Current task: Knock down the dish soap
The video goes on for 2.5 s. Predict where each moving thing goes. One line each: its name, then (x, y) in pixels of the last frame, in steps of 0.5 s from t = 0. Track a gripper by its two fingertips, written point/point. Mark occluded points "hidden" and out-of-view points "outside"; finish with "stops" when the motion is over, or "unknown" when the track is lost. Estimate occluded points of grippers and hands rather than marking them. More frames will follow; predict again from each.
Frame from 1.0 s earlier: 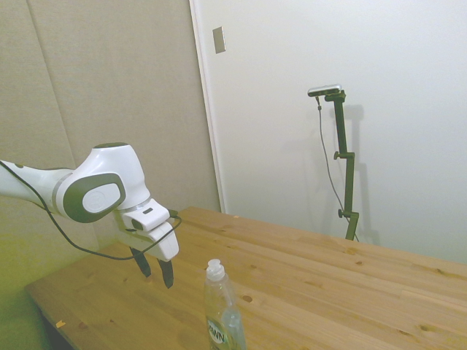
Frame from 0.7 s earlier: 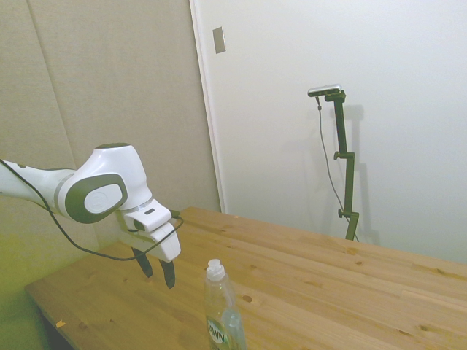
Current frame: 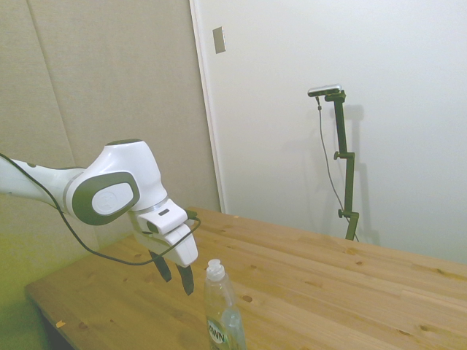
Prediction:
clear dish soap bottle: (223, 320) (223, 320) (223, 320) (223, 320) (223, 320) (259, 322)
gripper: (188, 288)/(169, 277) (180, 308)/(159, 295) (184, 338)/(161, 318) (195, 349)/(175, 329) (201, 340)/(190, 329) (229, 305)/(229, 305)

